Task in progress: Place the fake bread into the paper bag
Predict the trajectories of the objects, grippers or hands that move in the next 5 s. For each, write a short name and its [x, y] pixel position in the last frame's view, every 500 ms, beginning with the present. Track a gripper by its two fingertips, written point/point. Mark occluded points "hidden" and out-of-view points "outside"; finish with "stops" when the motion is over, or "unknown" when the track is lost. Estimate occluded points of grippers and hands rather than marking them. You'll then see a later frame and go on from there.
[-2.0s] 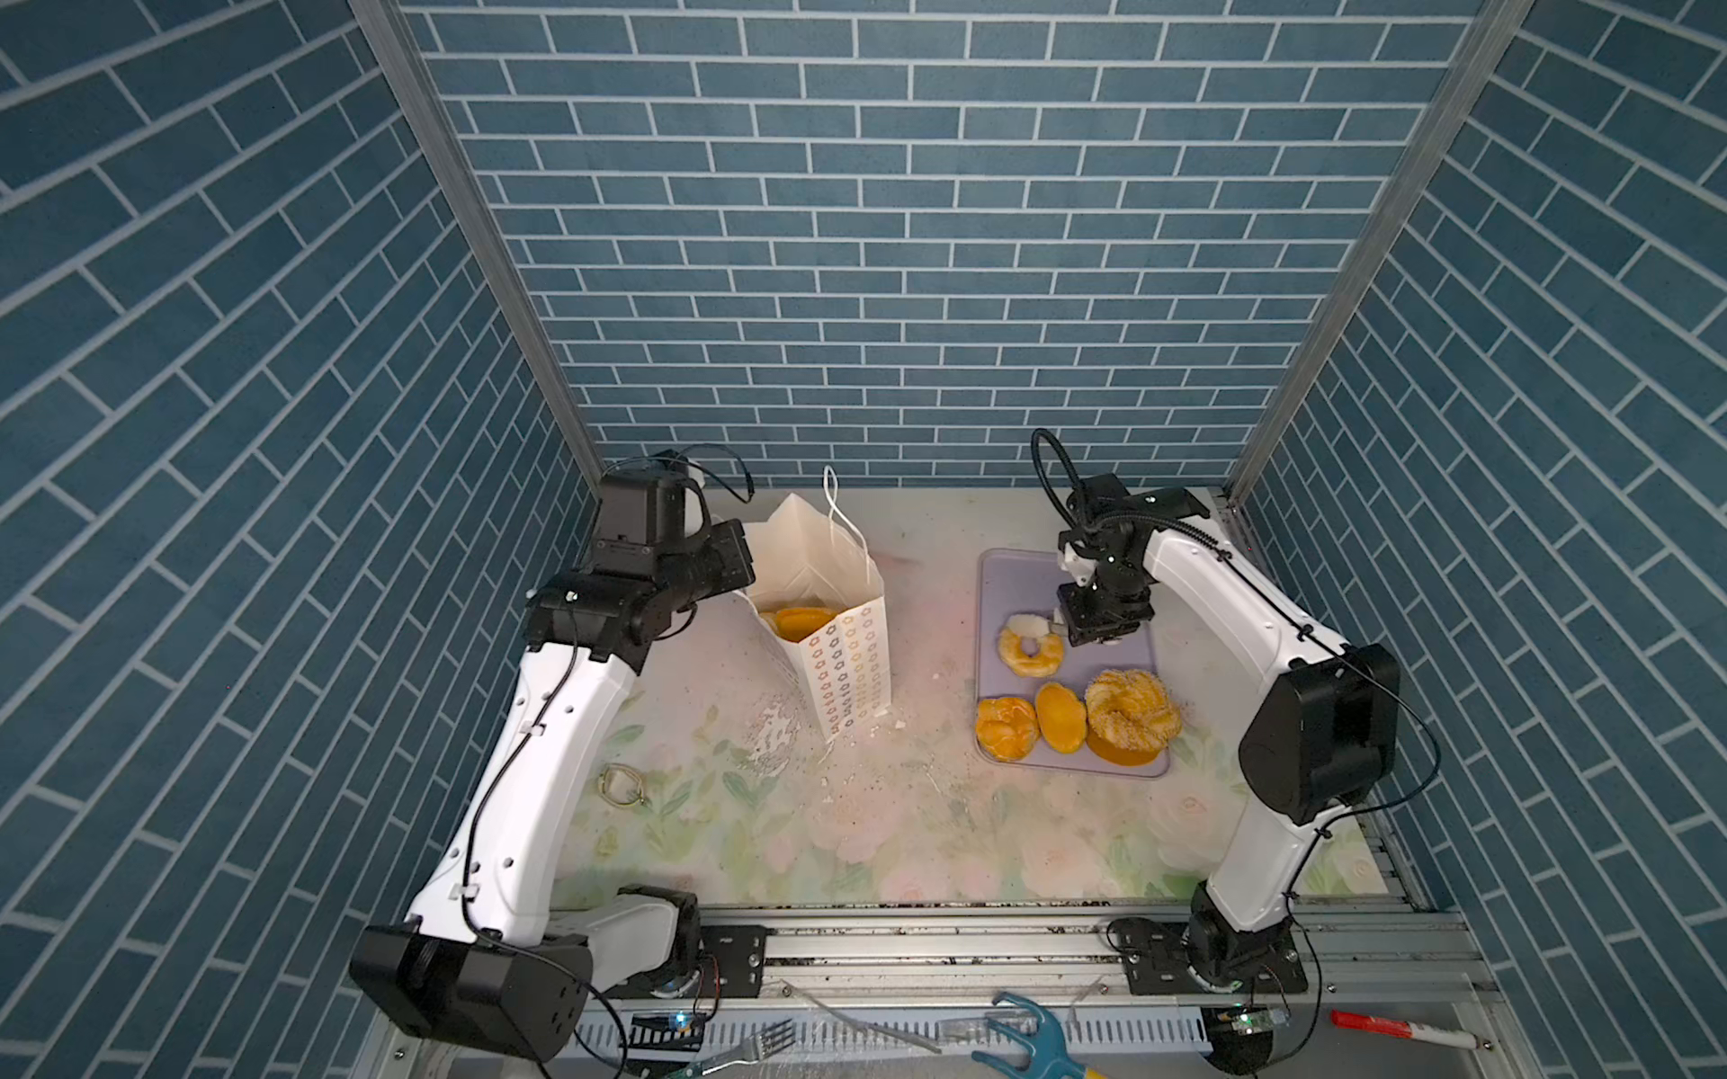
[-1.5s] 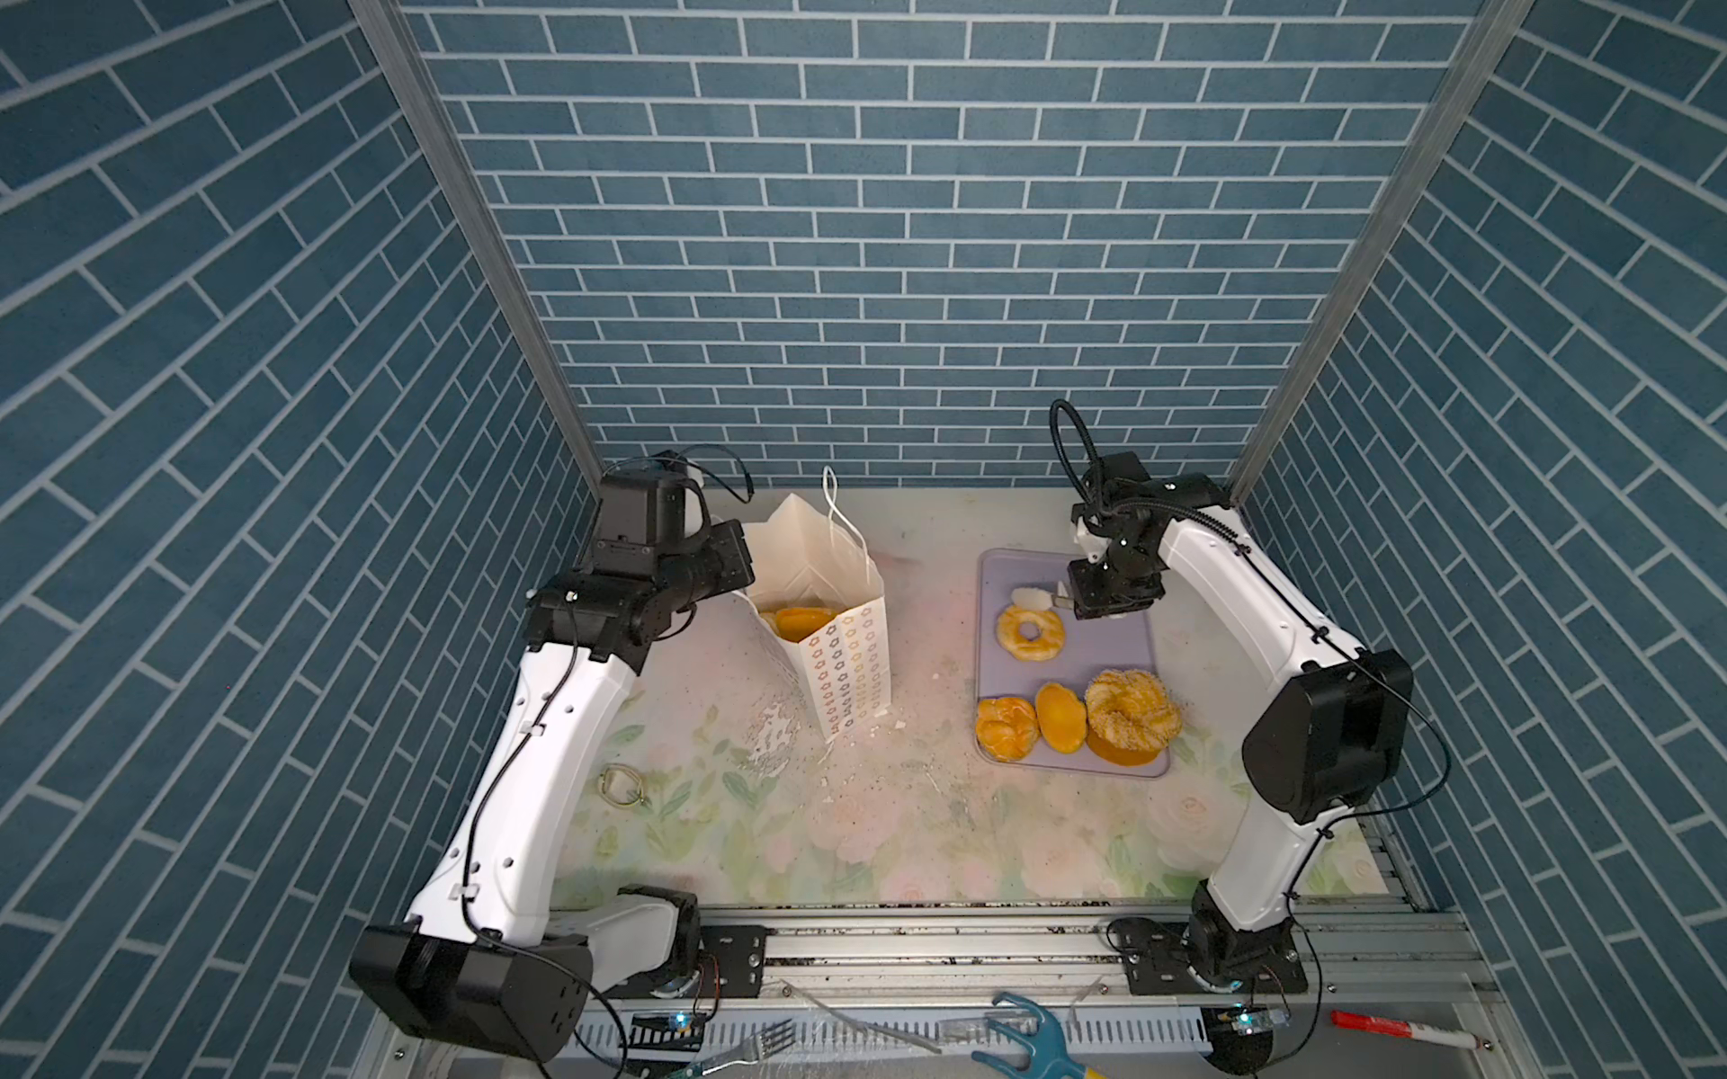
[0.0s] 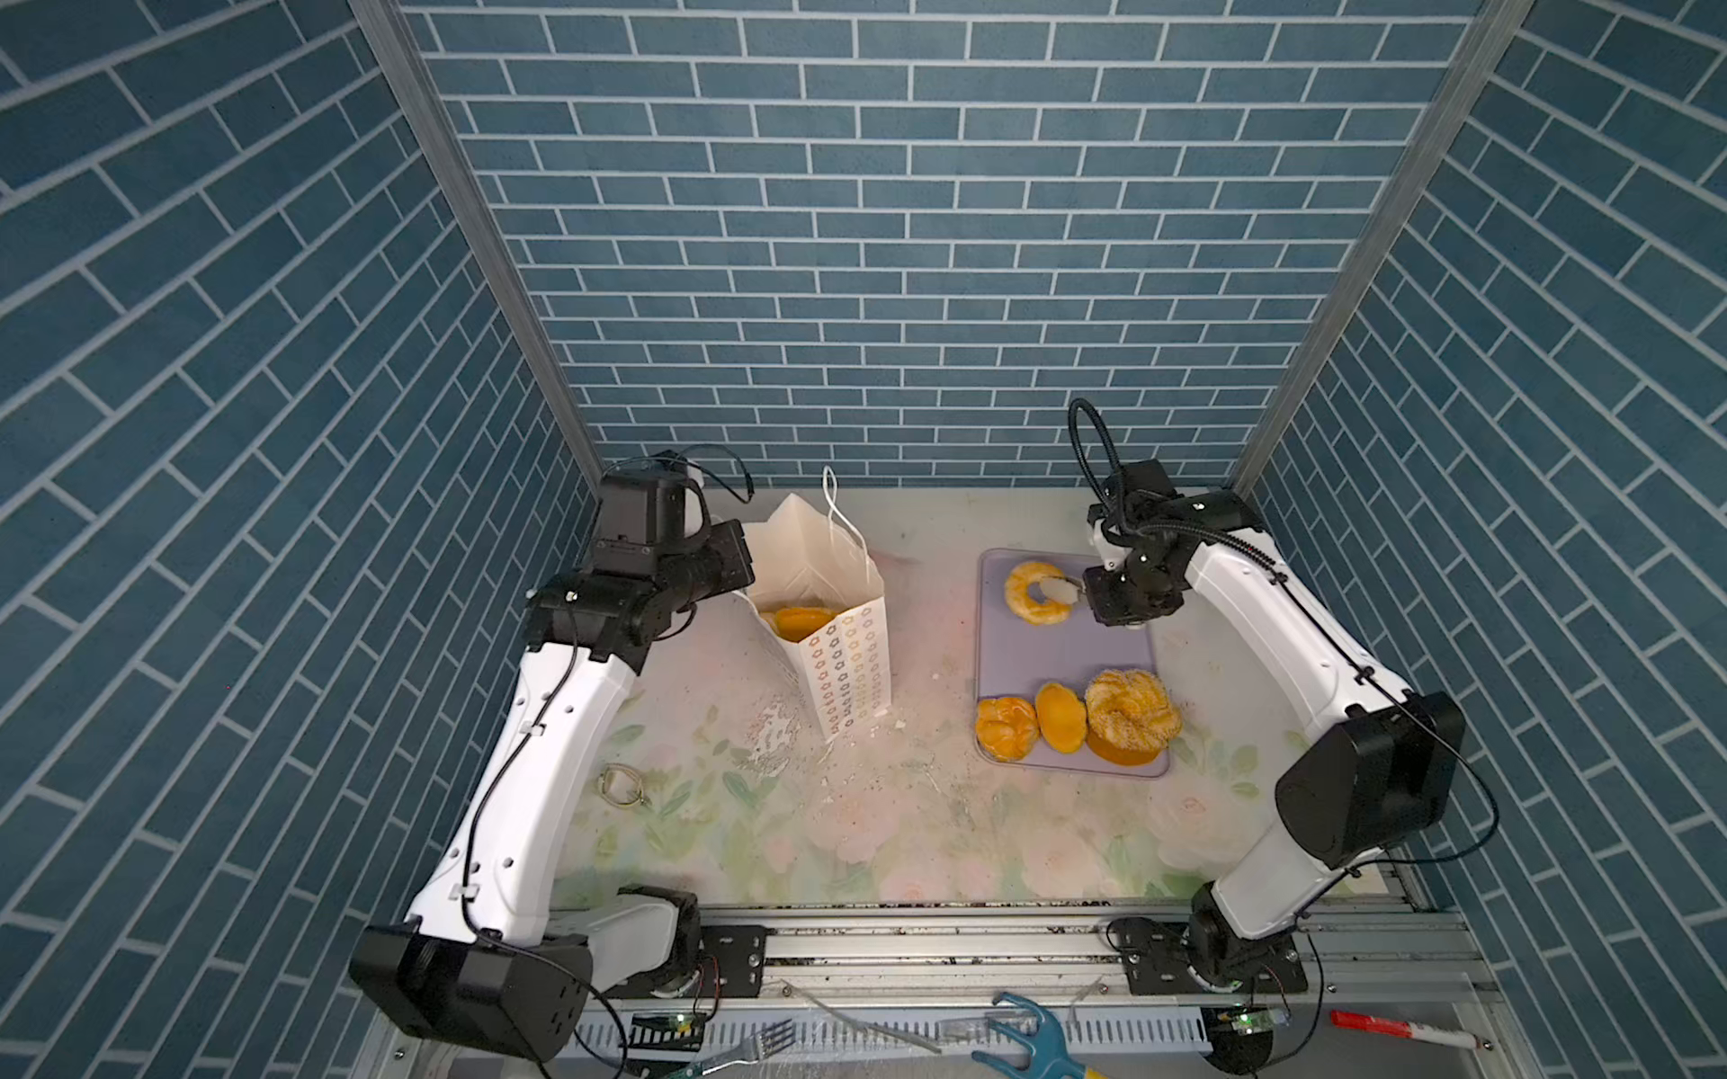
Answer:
ring-shaped bread: [1039, 591] [1043, 515] [959, 440] [851, 431] [782, 503] [788, 554] [793, 604] stops
robot's right gripper: [1099, 616]/[1116, 614] [1117, 566]/[1135, 563] [1069, 500]/[1087, 494] [960, 493]/[974, 481] [902, 556]/[914, 541] [909, 588]/[928, 566] [915, 570]/[935, 546] [962, 530]/[983, 507] [1092, 508]/[1121, 493] [1129, 561]/[1158, 552] [1107, 622]/[1134, 615]

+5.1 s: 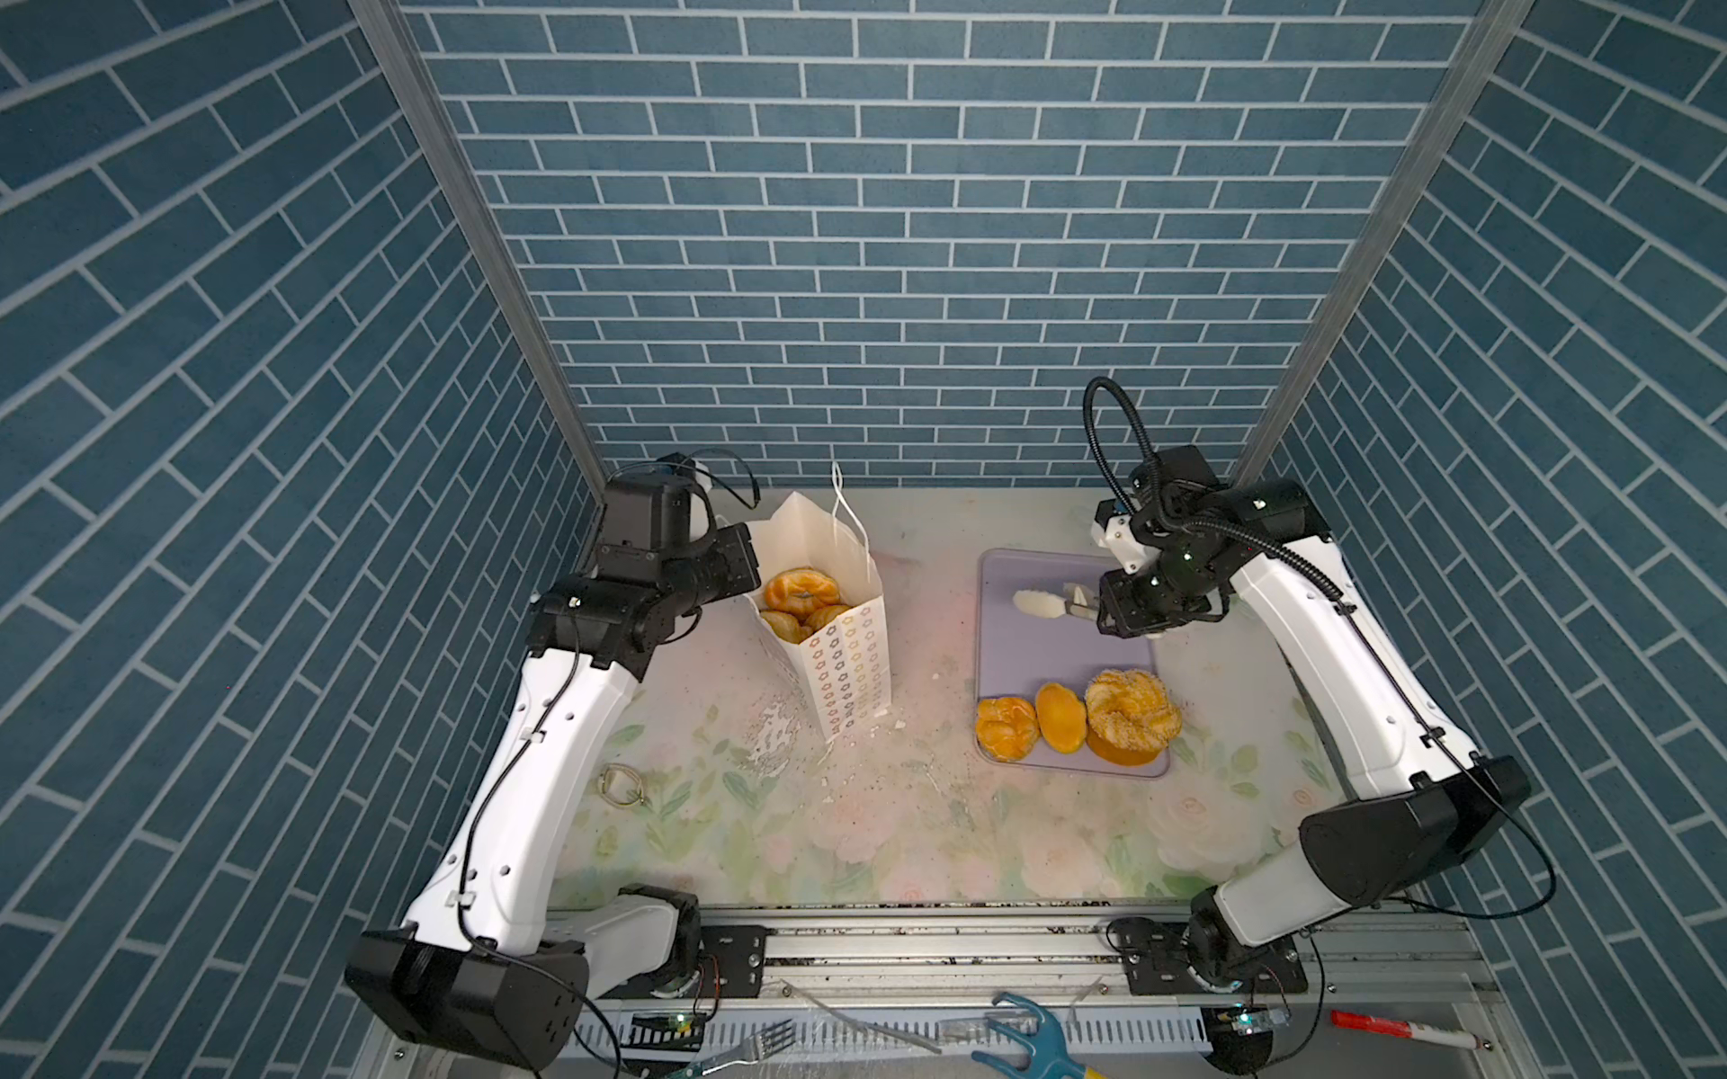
oval orange bread: [1061, 718] [1061, 718] [1061, 718] [1061, 717] [1058, 708] [1047, 674] [1043, 644] stops
robot's right gripper: [1102, 627]/[1128, 621] [1089, 655]/[1114, 649] [1110, 686]/[1136, 678] [1099, 692]/[1123, 683] [1103, 694]/[1121, 687] [1098, 660]/[1114, 654] [1087, 626]/[1103, 620] [1084, 609]/[1111, 601] [1093, 612]/[1128, 605] [1080, 637]/[1116, 632] [1079, 641]/[1103, 638]

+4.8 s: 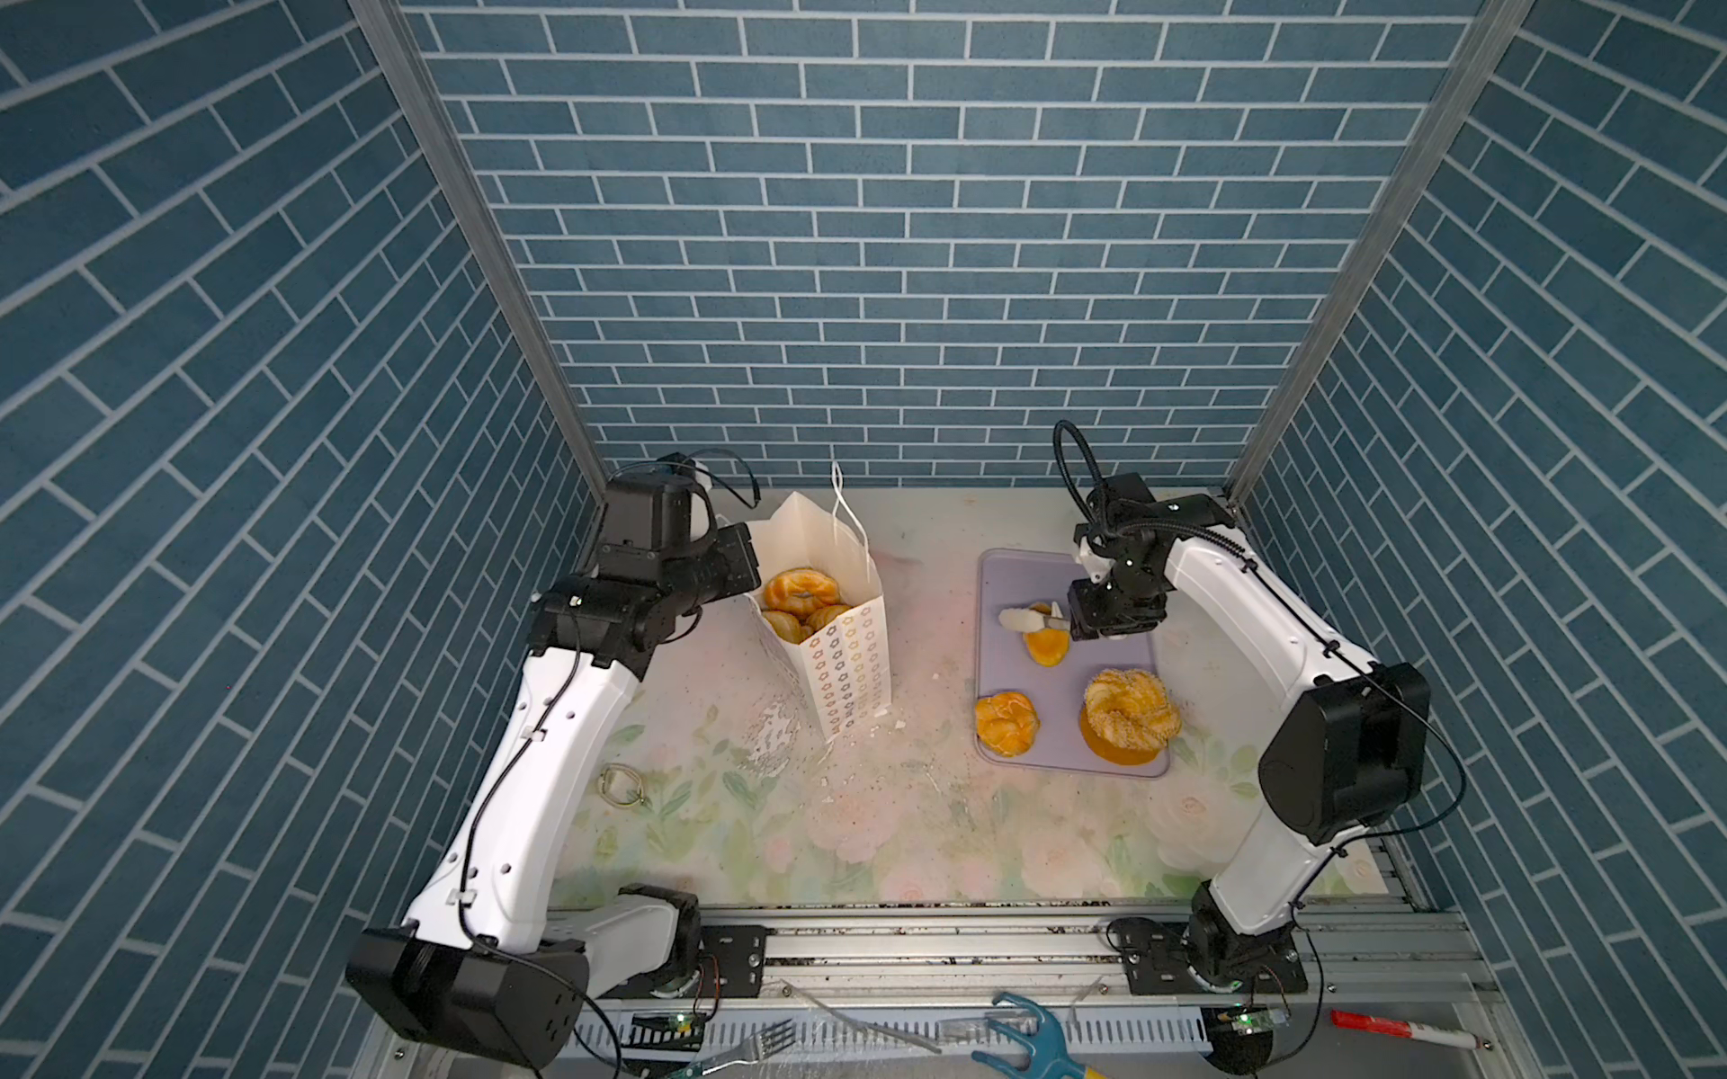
oval orange bread: [1047, 634] [1049, 634] [1058, 602] [1043, 539] [995, 480] [900, 475] [852, 531] [829, 589] [824, 617] stops
robot's right gripper: [1076, 636]/[1109, 632] [1082, 646]/[1101, 644] [1096, 627]/[1114, 624] [1108, 572]/[1127, 569] [1062, 522]/[1079, 515] [989, 527]/[1005, 515] [915, 575]/[927, 560] [915, 601]/[931, 581] [937, 581]/[957, 557] [1035, 530]/[1061, 513] [1091, 565]/[1117, 555]

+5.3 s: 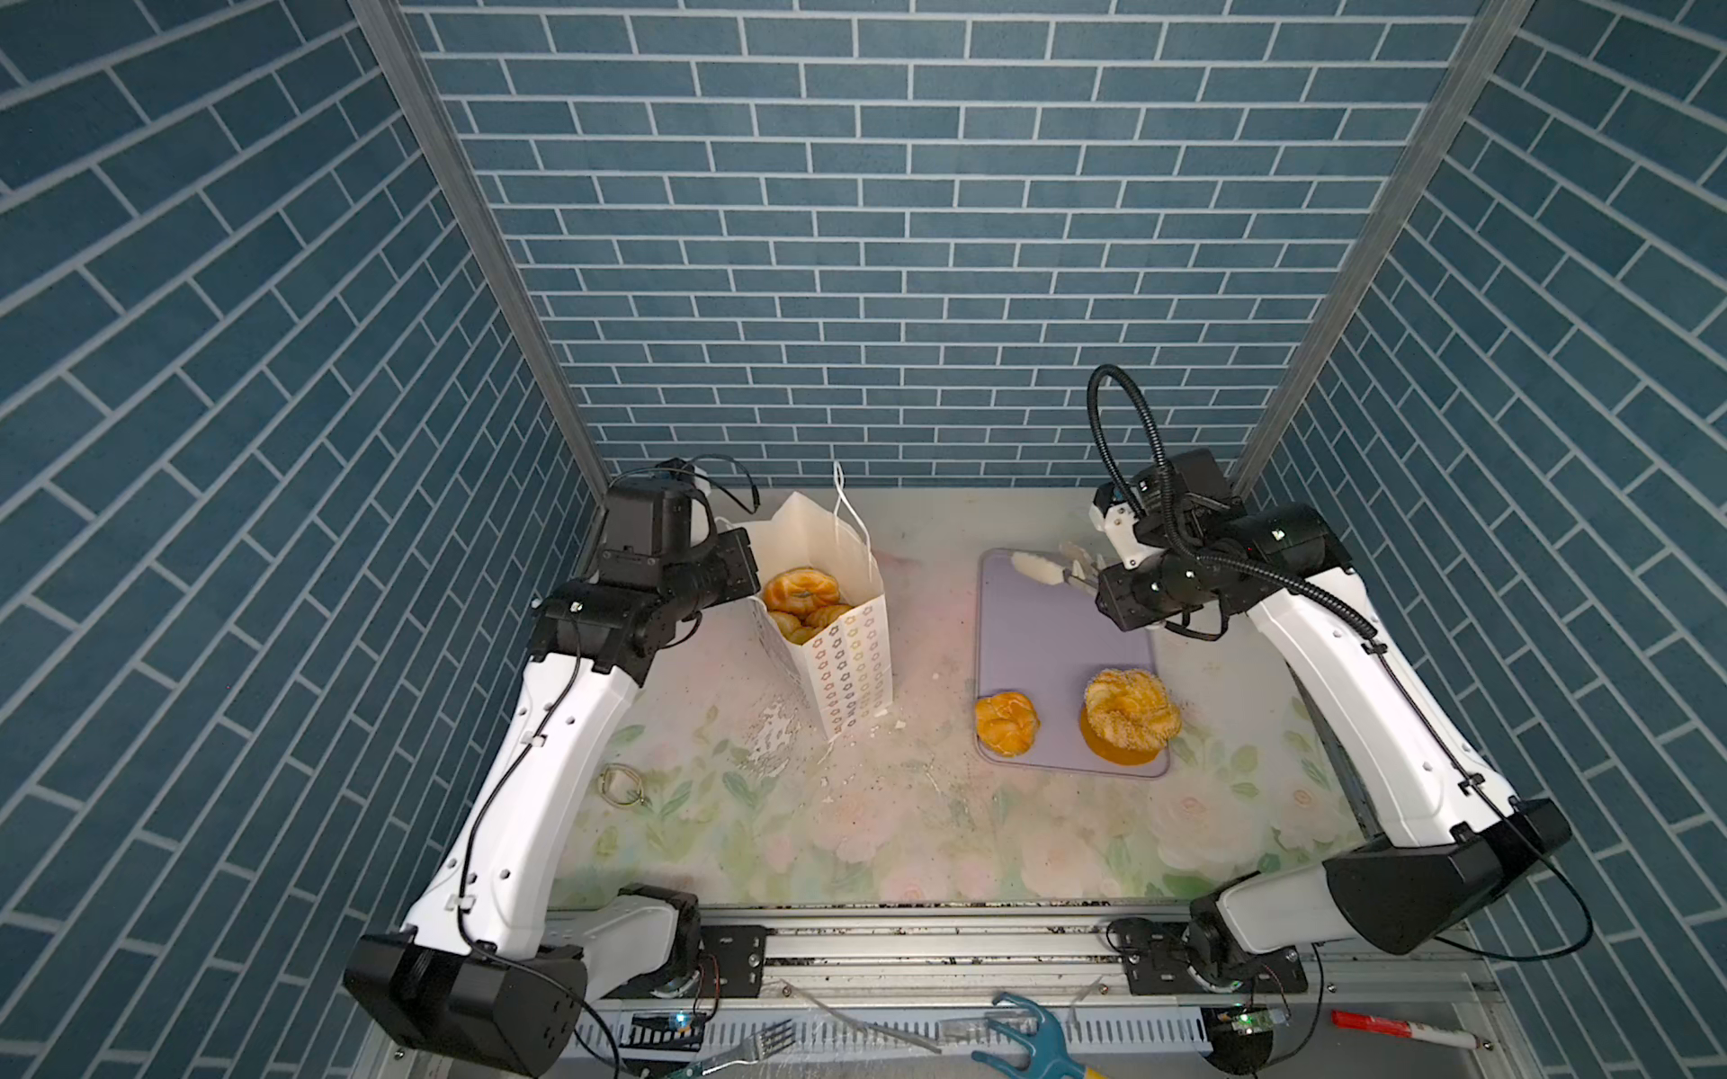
small round knotted bun: [1004, 723] [1004, 723] [1004, 723] [1006, 723] [1012, 718] [1037, 679] [1047, 661] [1046, 661] [1043, 656] [1041, 632] [1052, 575]
robot's right gripper: [1101, 605]/[1126, 596] [1085, 664]/[1108, 656] [1076, 693]/[1099, 685] [1063, 715]/[1088, 704] [1081, 717]/[1098, 709] [1102, 671]/[1119, 665] [1091, 670]/[1118, 662] [1083, 674]/[1111, 666] [1086, 680]/[1108, 674] [1088, 654]/[1108, 648] [1107, 615]/[1127, 610]

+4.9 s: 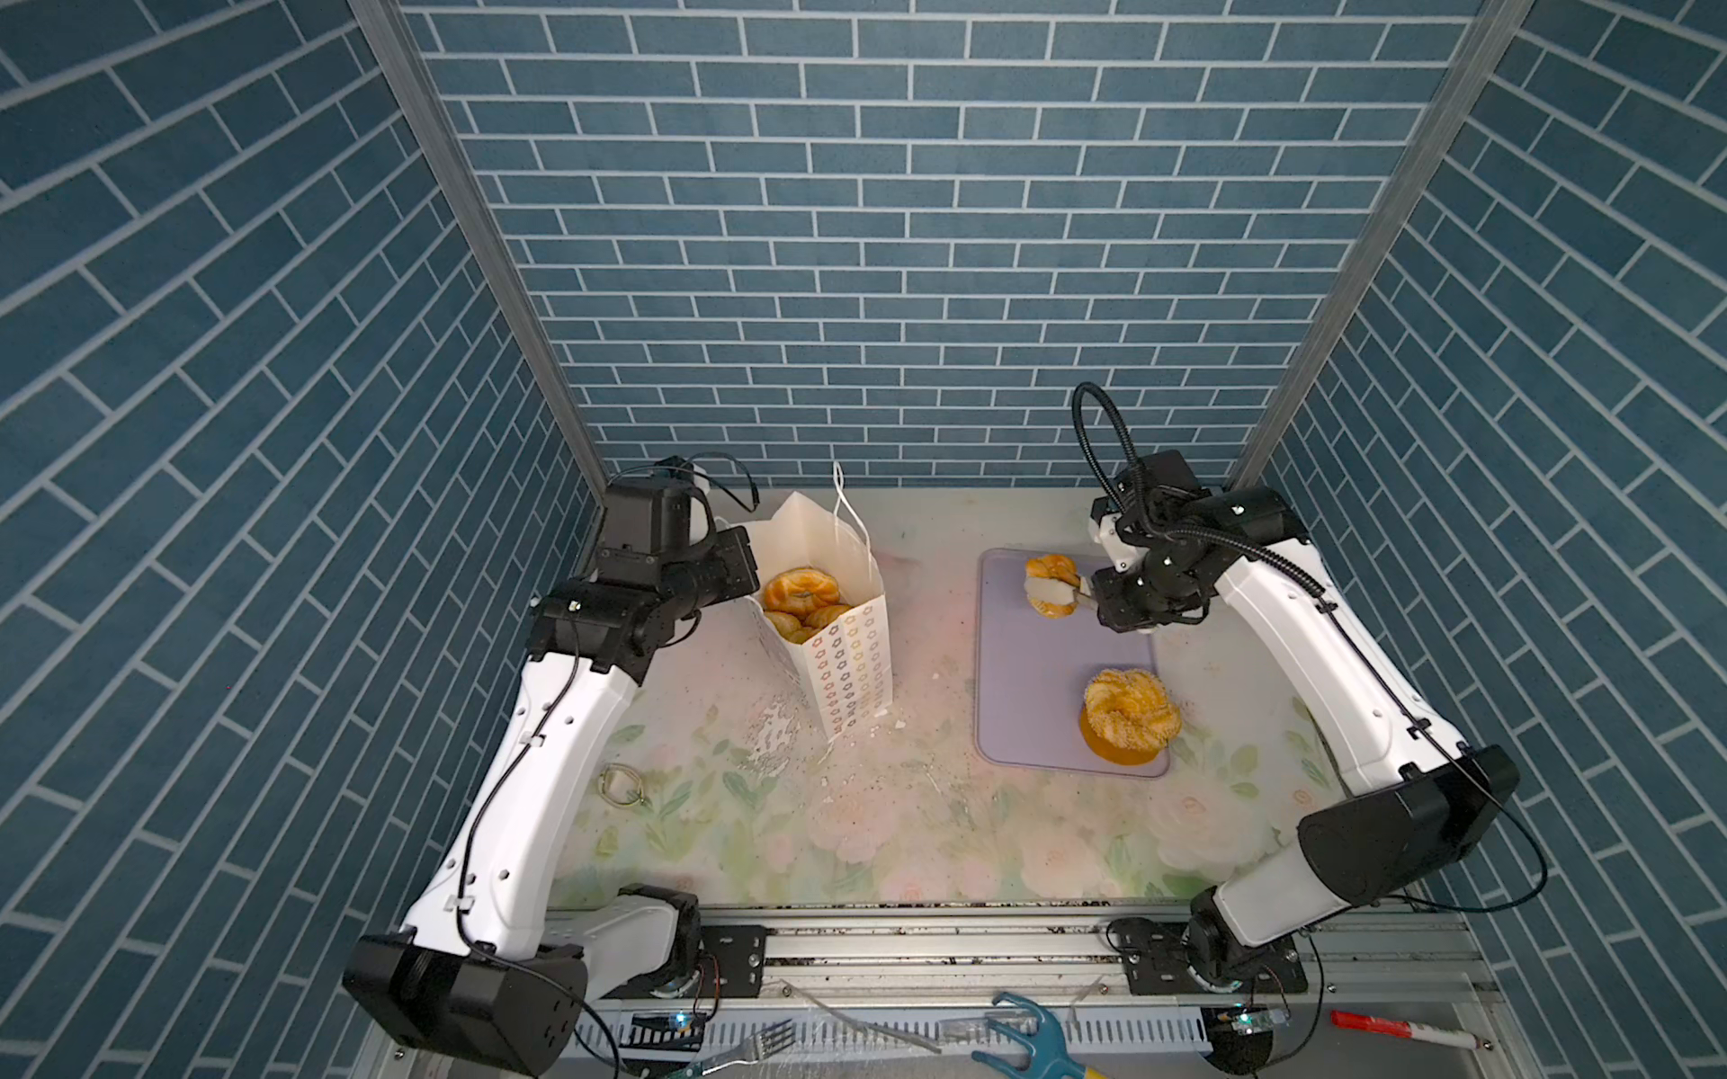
small round knotted bun: [1052, 583] [1043, 526] [941, 484] [864, 498] [836, 556] [826, 593] stops
robot's right gripper: [1103, 619]/[1124, 614] [1108, 582]/[1128, 577] [1031, 527]/[1049, 517] [969, 541]/[983, 526] [936, 607]/[949, 590] [944, 609]/[965, 582] [1014, 546]/[1041, 526] [1097, 546]/[1131, 536] [1133, 633]/[1167, 629] [1144, 678]/[1179, 677] [1146, 713]/[1183, 713]

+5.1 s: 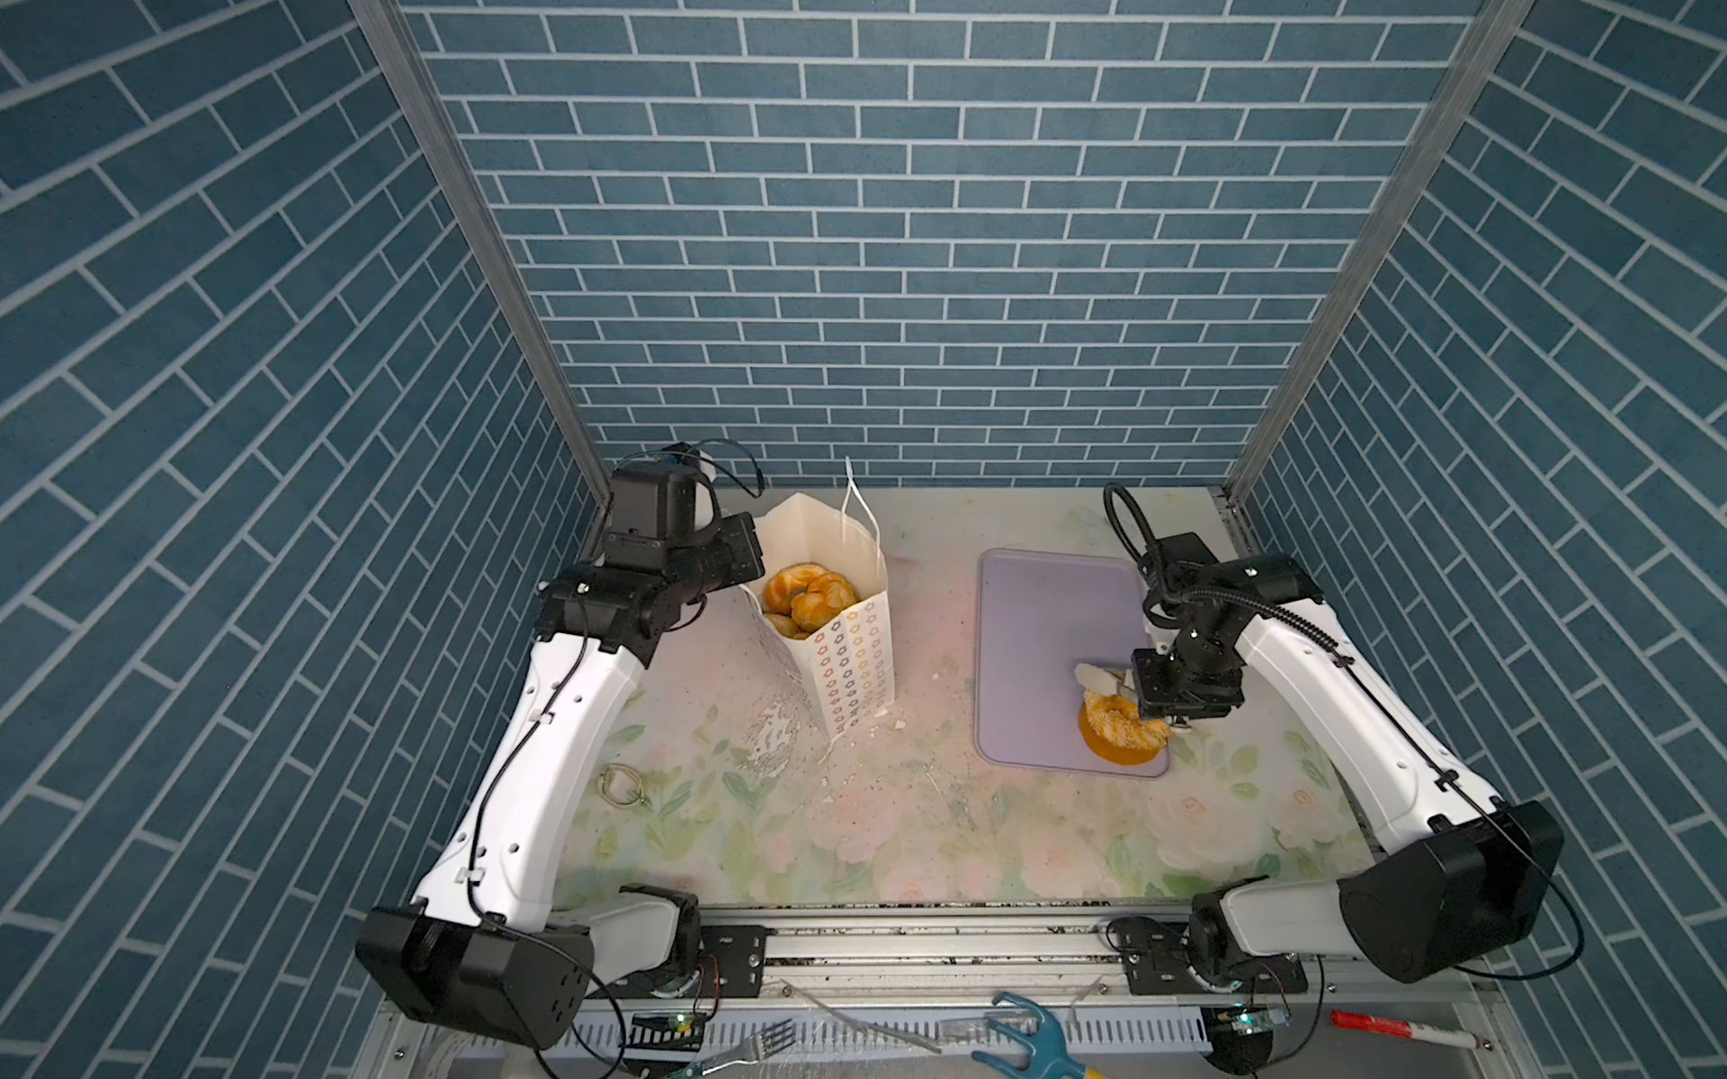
large round swirled bread: [1125, 718] [1066, 685] [1063, 674] [1061, 668] [1061, 665] [1060, 659] [1058, 644] [1056, 588] [1036, 490] [963, 399] [818, 448]
robot's right gripper: [1145, 715]/[1179, 715] [1095, 665]/[1124, 665] [1100, 665]/[1138, 662] [1097, 693]/[1132, 690] [1097, 693]/[1132, 689] [1095, 683]/[1130, 679] [1096, 676]/[1123, 673] [1108, 636]/[1135, 634] [1102, 570]/[1128, 565] [1044, 488]/[1067, 480] [948, 518]/[966, 501]

